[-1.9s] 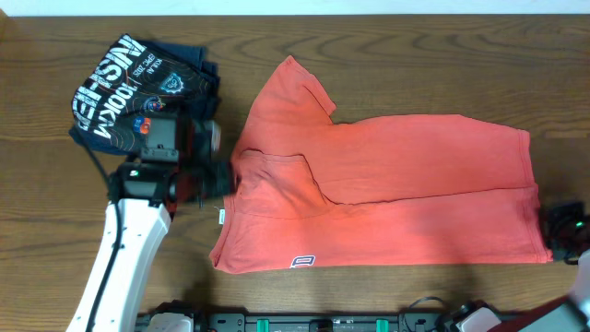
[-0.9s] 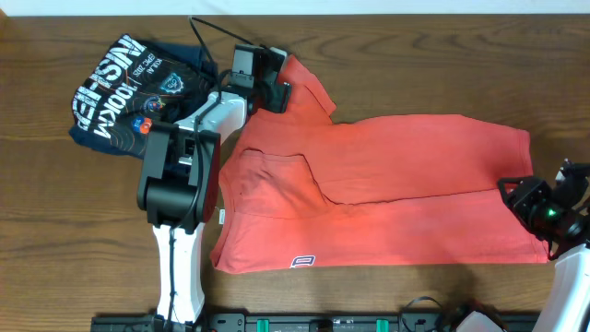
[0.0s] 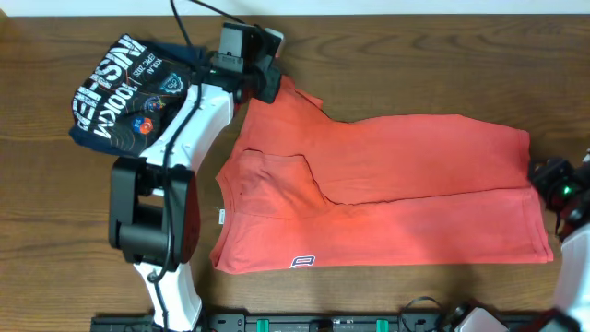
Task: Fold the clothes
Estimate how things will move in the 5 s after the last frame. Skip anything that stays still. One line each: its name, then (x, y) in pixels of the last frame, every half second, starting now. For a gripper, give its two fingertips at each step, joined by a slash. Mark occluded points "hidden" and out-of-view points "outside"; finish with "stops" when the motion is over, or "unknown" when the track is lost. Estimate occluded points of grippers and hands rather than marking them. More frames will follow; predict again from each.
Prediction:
robot's left gripper: (271, 75)/(271, 75) (279, 85)/(279, 85) (280, 88)/(280, 89) (280, 89)/(280, 89) (279, 91)/(280, 92) (279, 92)/(280, 92) (278, 95)/(279, 95) (278, 95)/(279, 95) (278, 95)/(279, 95) (278, 96)/(279, 96) (273, 97)/(274, 97)
robot's right gripper: (533, 158)/(542, 170) (539, 111)/(549, 125) (517, 120)/(530, 132) (510, 119)/(510, 119) (528, 126)/(534, 134) (508, 127)/(508, 127) (542, 139)/(542, 139) (546, 129)/(557, 140) (523, 133)/(524, 133) (535, 129)/(535, 129) (544, 125)/(544, 125)

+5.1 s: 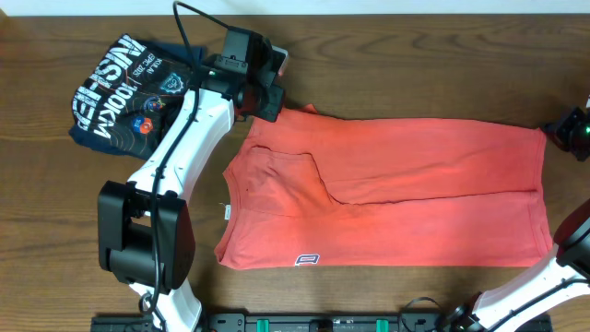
red T-shirt: (382, 191) (382, 191) (382, 191) (382, 191) (382, 191) (384, 193) (386, 203) (384, 211) (381, 216) (389, 221) (390, 222)
robot's left gripper: (273, 99)/(274, 100) (273, 100)/(274, 100) (273, 100)/(274, 100) (273, 98)/(274, 99) (272, 102)/(273, 103) (267, 119)/(268, 119) (252, 147)/(253, 148) (245, 168)/(246, 168) (242, 189)/(243, 189) (245, 207)/(246, 207) (256, 225)/(257, 226)
robot's right gripper: (544, 125)/(544, 125) (547, 128)/(549, 130) (540, 126)/(555, 140) (529, 127)/(530, 128) (530, 130)/(530, 130) (533, 121)/(533, 121) (543, 142)/(543, 142) (544, 155)/(544, 155) (553, 177)/(553, 177) (560, 184)/(560, 184) (561, 186)/(561, 186)

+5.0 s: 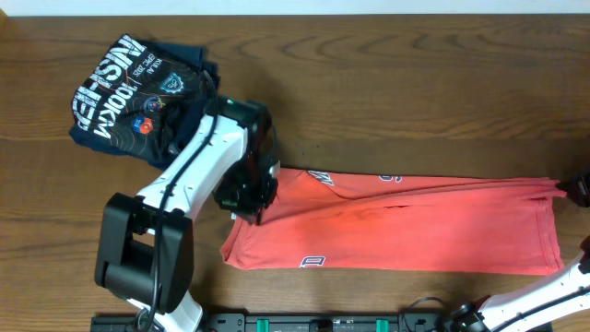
robot's left gripper: (256, 225)/(257, 226) (244, 234)/(265, 238) (249, 213)/(270, 217) (250, 215)/(273, 219) (259, 217)/(278, 220) (265, 228)/(266, 228) (253, 200)/(254, 200) (252, 202)/(253, 202) (248, 204)/(249, 204) stops
robot's right gripper: (561, 186)/(561, 186) (561, 186)/(561, 186) (561, 187)/(561, 187) (561, 197)/(561, 197) (561, 193)/(561, 193) (560, 187)/(560, 187) (558, 173)/(558, 173) (555, 191)/(555, 191) (561, 214)/(561, 214) (562, 194)/(566, 207) (547, 169)/(551, 183)

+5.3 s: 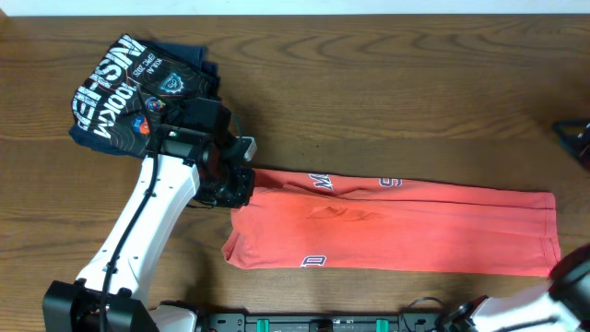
robot's left gripper: (246, 199)/(247, 200) (246, 199)/(248, 199) (246, 198)/(248, 198) (247, 196)/(249, 196) (247, 195)/(249, 195) (247, 195)/(249, 195) (244, 208)/(245, 208) (235, 216)/(248, 218) (239, 212)/(261, 214) (272, 216)/(292, 221) (269, 205)/(289, 210)
robot's right gripper: (558, 120)/(564, 132) (572, 137)/outside (546, 187)/(559, 206) (539, 202)/(552, 220) (543, 212)/(553, 225) (562, 227)/(562, 227) (569, 246)/(569, 246) (570, 243)/(586, 261) (543, 180)/(550, 193) (547, 126)/(554, 135) (517, 127)/(527, 136)

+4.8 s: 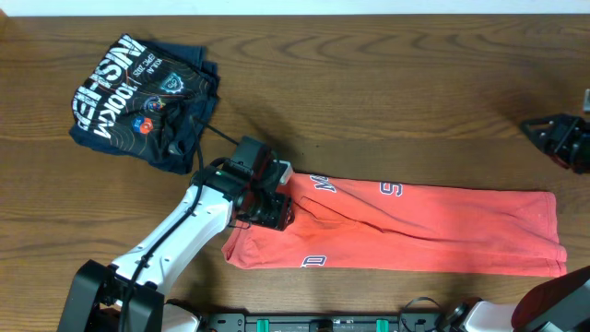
red T-shirt: (388, 226) (385, 224) (372, 220) (361, 218) (361, 218) (362, 216) (364, 213) (365, 208) (361, 200) stops
robot's left gripper: (274, 212)/(293, 218) (267, 212)/(278, 215) (245, 204)/(257, 205) (239, 204)/(253, 204) (239, 203)/(253, 204) (239, 203)/(253, 204) (239, 203)/(253, 204) (239, 204)/(253, 204) (235, 203)/(257, 204) (238, 189)/(255, 189) (253, 198)/(260, 198)
robot's right gripper: (520, 124)/(530, 132) (519, 129)/(529, 138) (531, 150)/(547, 165) (515, 191)/(528, 206) (520, 191)/(531, 201) (525, 197)/(538, 209) (521, 202)/(521, 202) (535, 187)/(535, 187) (531, 157)/(542, 169) (530, 183)/(530, 183) (510, 197)/(510, 197)

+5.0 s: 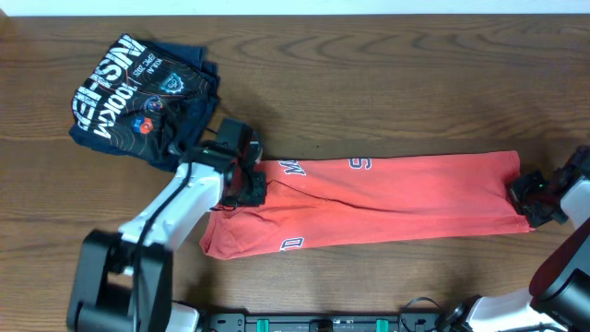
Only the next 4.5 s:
red T-shirt: (361, 200) (356, 189) (351, 177) (350, 175) (350, 175) (350, 176) (350, 176) (357, 174) (355, 173) (349, 173)
robot's left gripper: (253, 198)/(260, 198) (256, 183)/(268, 184) (230, 167)/(249, 168) (216, 153)/(252, 154) stops
robot's right gripper: (510, 197)/(510, 197) (512, 167)/(512, 168) (510, 141)/(516, 152) (515, 140)/(534, 152) (500, 151)/(516, 160) (495, 161)/(503, 167) (492, 164)/(497, 168) (503, 160)/(503, 160) (490, 143)/(490, 143) (442, 148)/(442, 148)

